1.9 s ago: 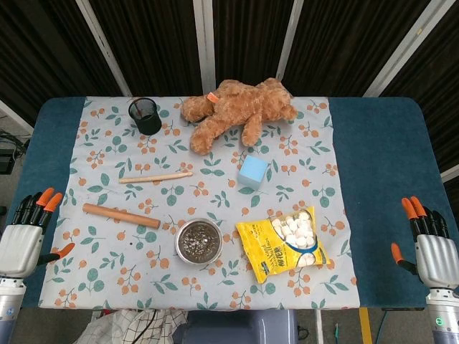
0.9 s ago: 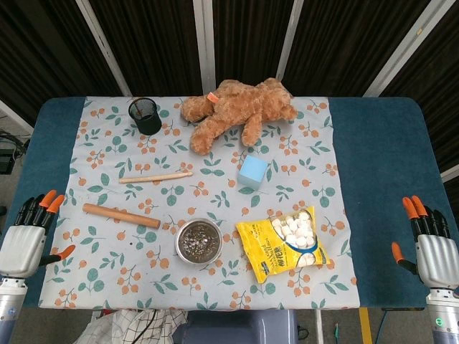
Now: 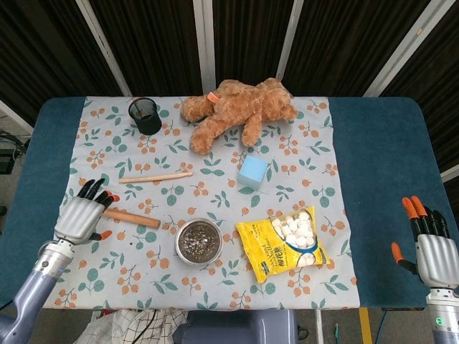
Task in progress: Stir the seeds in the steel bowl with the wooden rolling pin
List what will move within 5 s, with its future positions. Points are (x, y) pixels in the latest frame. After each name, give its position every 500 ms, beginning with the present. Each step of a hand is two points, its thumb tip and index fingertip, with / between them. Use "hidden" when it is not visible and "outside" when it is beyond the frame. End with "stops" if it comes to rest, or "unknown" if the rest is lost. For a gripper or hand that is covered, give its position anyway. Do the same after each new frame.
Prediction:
wooden rolling pin: (121, 216) (121, 216) (121, 216) (121, 216) (121, 216) (123, 222) (129, 222) (148, 214) (176, 213) (194, 219) (200, 231)
left robot hand: (111, 232)/(118, 198) (133, 229)/(139, 204) (141, 230)/(146, 209) (145, 226)/(148, 210) (148, 226)/(149, 214) (151, 225)/(150, 213) (156, 218)/(153, 206) (172, 208)/(167, 194) (193, 209)/(188, 195) (204, 220)/(200, 206) (212, 230)/(209, 216)

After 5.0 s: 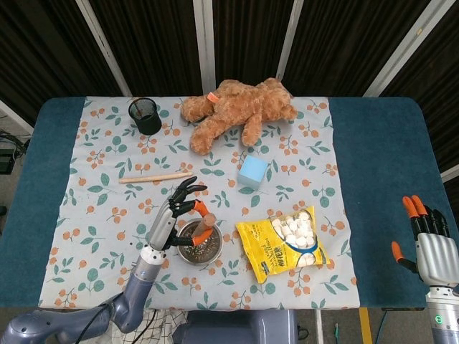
wooden rolling pin: (200, 231) (204, 234) (205, 236) (207, 235) (208, 234) (206, 234) (203, 232) (197, 223) (167, 203) (134, 210) (119, 220)
left robot hand: (212, 230)/(209, 216) (214, 232)/(211, 219) (216, 237)/(212, 224) (218, 237)/(215, 223) (219, 236)/(216, 222) (216, 235)/(213, 222) (213, 233)/(211, 220) (208, 226)/(206, 211) (184, 208)/(182, 194) (159, 215)/(157, 204) (146, 225)/(146, 214)

